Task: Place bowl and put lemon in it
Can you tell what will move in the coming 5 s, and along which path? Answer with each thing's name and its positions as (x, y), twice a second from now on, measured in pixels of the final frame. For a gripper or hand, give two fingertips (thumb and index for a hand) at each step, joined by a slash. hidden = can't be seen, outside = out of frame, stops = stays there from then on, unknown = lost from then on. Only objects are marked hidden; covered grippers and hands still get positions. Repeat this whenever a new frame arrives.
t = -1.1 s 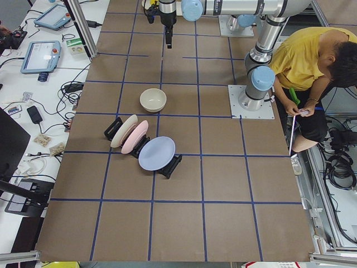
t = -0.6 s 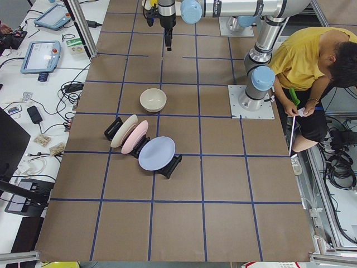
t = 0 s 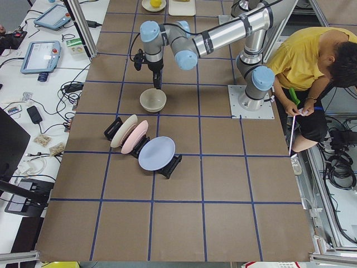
cream bowl: (153, 100) (153, 100) (153, 100) (153, 100) (155, 84) (157, 62) (159, 54) stops
right gripper: (158, 89)/(158, 84) (154, 103)/(154, 97) (150, 116)/(151, 108) (150, 114)/(151, 110) (152, 95)/(153, 93) (156, 72)/(156, 69) (160, 63)/(160, 60) (161, 57)/(161, 55) (159, 54)/(159, 51) (158, 50)/(157, 47) (160, 48)/(160, 45)
left gripper: outside outside outside outside outside outside (157, 6)/(157, 2) (157, 7)/(156, 2) (156, 7)/(155, 3) (155, 8)/(155, 4) (155, 21)/(155, 16)
hand on the right: (302, 112)/(302, 115) (304, 112)/(303, 115) (305, 112)/(305, 116) (308, 113)/(309, 119) (308, 115)/(308, 121) (307, 117)/(304, 122) stops

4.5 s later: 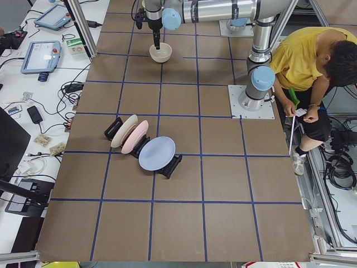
yellow lemon: hidden hidden hidden (156, 44) (159, 48) (160, 51) stops
small white tag: (301, 112) (300, 113) (299, 113) (299, 113) (299, 113) (302, 111) (305, 107) (307, 106) (308, 105) (309, 110) (310, 115)
right gripper: (158, 50)/(157, 46) (160, 48)/(160, 45) (163, 46)/(163, 43) (164, 46)/(164, 43) (164, 48)/(164, 45) stops
left gripper: (155, 8)/(155, 4) (155, 22)/(155, 18) (156, 36)/(156, 31) (157, 48)/(157, 42) (159, 52)/(159, 46) (160, 55)/(160, 49) (160, 57)/(160, 51) (160, 49)/(160, 44) (161, 41)/(161, 36) stops
hand on the left: (295, 113)/(293, 116) (295, 113)/(293, 116) (295, 113)/(293, 116) (296, 113)/(294, 116) (296, 113)/(294, 116) (298, 111)/(296, 114) (301, 107)/(298, 111) stops
hand on the right: (306, 116)/(304, 121) (304, 115)/(303, 119) (303, 114)/(302, 118) (302, 113)/(302, 117) (302, 113)/(303, 116) (305, 111)/(304, 114) (309, 110)/(307, 112) (310, 107)/(307, 111) (311, 105)/(307, 109) (311, 107)/(310, 112) (310, 111)/(313, 116)

